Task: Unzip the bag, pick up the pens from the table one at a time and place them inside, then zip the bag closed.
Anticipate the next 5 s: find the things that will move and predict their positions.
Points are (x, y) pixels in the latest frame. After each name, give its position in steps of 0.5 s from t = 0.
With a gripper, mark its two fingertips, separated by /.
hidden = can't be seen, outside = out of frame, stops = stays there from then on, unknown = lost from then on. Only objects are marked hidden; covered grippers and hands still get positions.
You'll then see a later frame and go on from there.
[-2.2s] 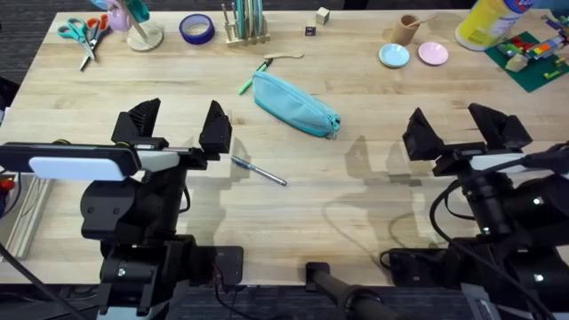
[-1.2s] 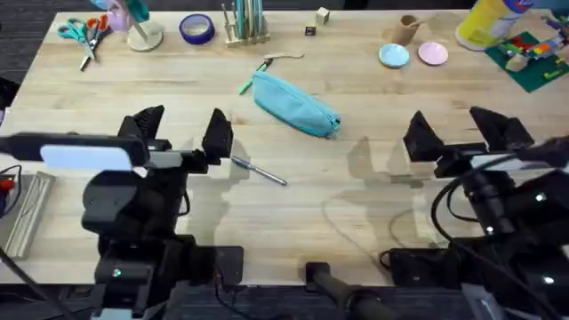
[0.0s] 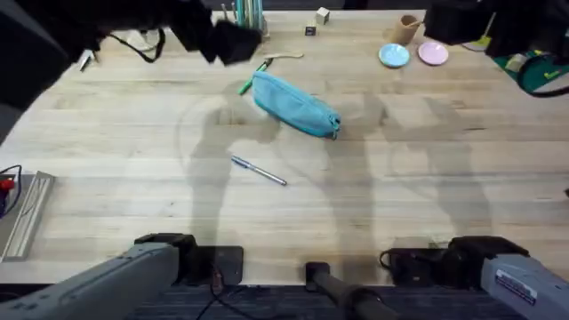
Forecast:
robot's left gripper: outside/(258, 28) (240, 9)/(257, 60) (243, 4)/(257, 58) (258, 34)/(259, 83) (252, 53)/(252, 95) (255, 55)/(255, 97) (265, 52)/(263, 93) (268, 55)/(267, 87) (269, 70)/(269, 72) stops
robot's right gripper: (432, 12)/(487, 3) (420, 33)/(470, 25) (421, 29)/(471, 21) (422, 24)/(472, 17) (422, 24)/(472, 17) (422, 25)/(472, 17) (422, 25)/(472, 17) (422, 25)/(472, 18) (422, 25)/(472, 18) (422, 24)/(471, 19) (396, 56)/(431, 58)

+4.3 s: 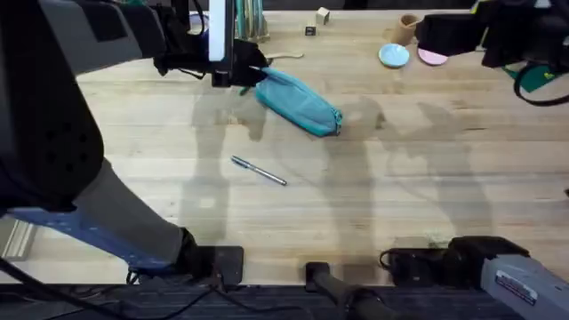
robot's right gripper: (422, 25)/(472, 18) (408, 28)/(447, 32) (378, 105)/(411, 90) (379, 112)/(414, 93) (379, 114)/(414, 97) (375, 115)/(410, 105) (358, 116)/(391, 107) (331, 124)/(362, 109) (318, 129)/(347, 113) (319, 128)/(343, 115) (326, 123)/(337, 118)

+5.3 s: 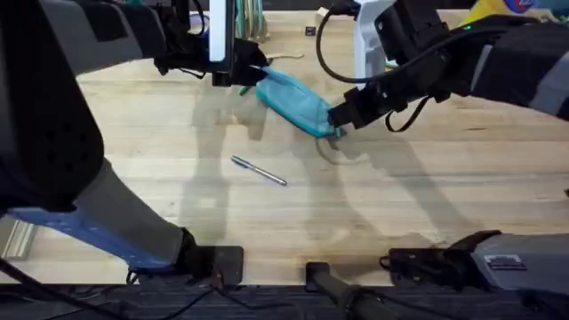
robot's right gripper: (333, 120)/(334, 120) (335, 118)/(335, 118) (339, 105)/(340, 105) (341, 109)/(342, 109) (333, 94)/(333, 94) (311, 71)/(311, 71) (306, 58)/(306, 58) (300, 65)/(339, 52) (351, 41)/(404, 25) (374, 65)/(429, 47) (368, 104)/(416, 89)

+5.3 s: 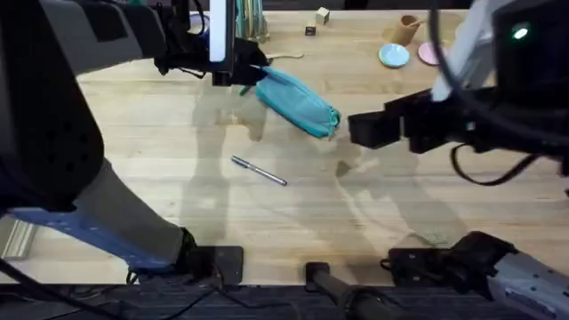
robot's right gripper: (356, 120)/(402, 106) (327, 126)/(367, 112) (313, 129)/(349, 116) (313, 127)/(344, 117) (324, 122)/(336, 118) (333, 118)/(333, 118) (334, 107)/(334, 106) (334, 103)/(334, 103) (324, 87)/(324, 87) (309, 81)/(310, 81) (287, 71)/(287, 71)

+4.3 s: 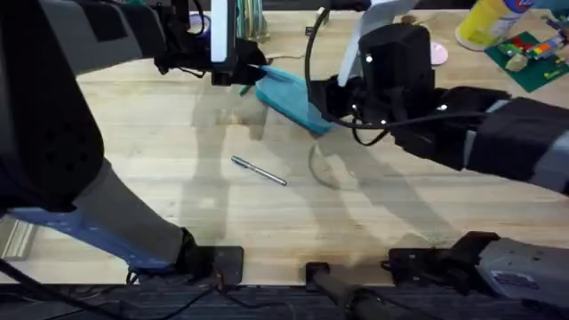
robot's left gripper: (268, 69)/(268, 69) (268, 69)/(268, 69) (268, 69)/(268, 69) (266, 68)/(266, 68) (266, 68)/(266, 69) (266, 69)/(266, 69) (268, 46)/(266, 88) (268, 47)/(265, 89) (252, 20)/(259, 74) (243, 58)/(253, 113) (235, 57)/(251, 109)
robot's right gripper: (314, 84)/(315, 84) (302, 79)/(302, 79) (275, 64)/(275, 64) (269, 60)/(269, 60) (272, 59)/(312, 46) (299, 45)/(343, 33) stops

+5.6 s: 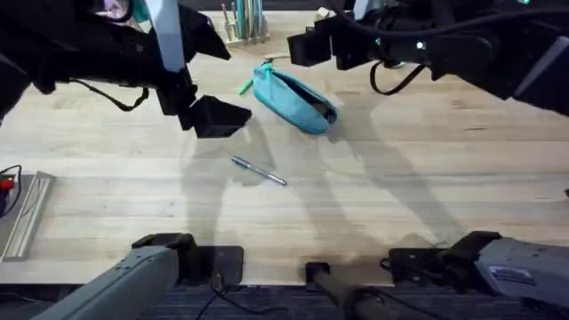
robot's right gripper: (299, 45)/(343, 33) (322, 50)/(322, 50) (333, 66)/(333, 66) (327, 39)/(327, 39) (330, 66)/(330, 66) (329, 63)/(329, 63) (317, 72)/(317, 72) (305, 87)/(305, 87) (301, 95)/(301, 94) (284, 101)/(314, 86) (285, 102)/(315, 87)

